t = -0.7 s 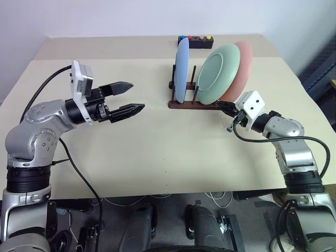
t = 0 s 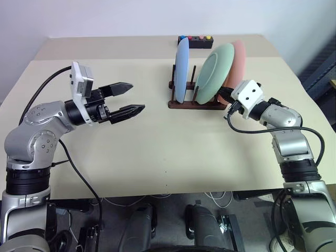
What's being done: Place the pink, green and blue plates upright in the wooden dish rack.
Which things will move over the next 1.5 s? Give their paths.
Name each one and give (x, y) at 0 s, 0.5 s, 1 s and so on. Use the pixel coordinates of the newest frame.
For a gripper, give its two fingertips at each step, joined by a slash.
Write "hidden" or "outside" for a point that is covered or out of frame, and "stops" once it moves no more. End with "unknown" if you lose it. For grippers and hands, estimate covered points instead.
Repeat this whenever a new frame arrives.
green plate: (215, 74) (207, 71) stops
right gripper: (219, 88)/(217, 90) (221, 73)/(219, 75) (236, 50)/(231, 59) (250, 30)/(238, 47)

